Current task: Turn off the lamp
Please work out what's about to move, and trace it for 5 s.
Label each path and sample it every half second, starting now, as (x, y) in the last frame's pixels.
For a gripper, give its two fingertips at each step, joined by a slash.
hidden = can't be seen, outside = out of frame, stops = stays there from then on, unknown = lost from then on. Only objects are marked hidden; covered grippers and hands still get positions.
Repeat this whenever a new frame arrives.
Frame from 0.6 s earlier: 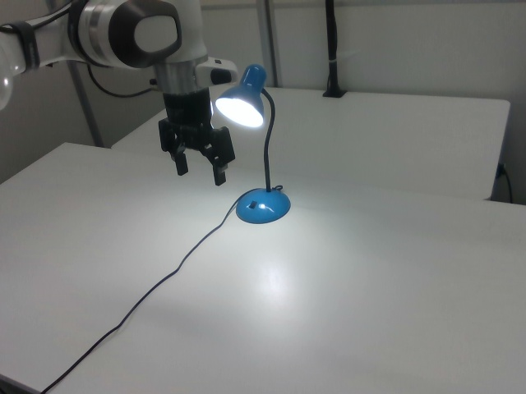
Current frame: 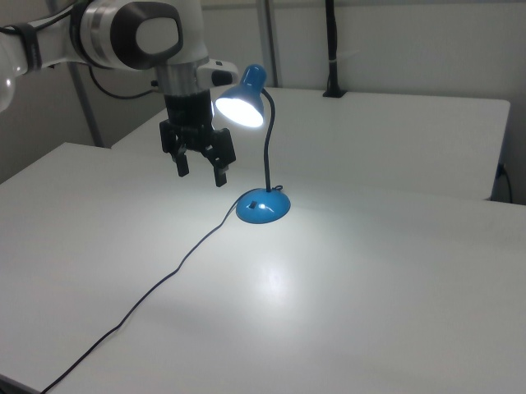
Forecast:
gripper: (221, 185)/(186, 176) (218, 187)/(199, 183) (223, 177)/(223, 176) (242, 184)/(242, 184) (252, 196)/(251, 196) (253, 203)/(253, 203) (249, 203)/(249, 203) (248, 205)/(247, 205) (248, 197)/(248, 197) (221, 201)/(217, 200) (217, 193)/(185, 184)

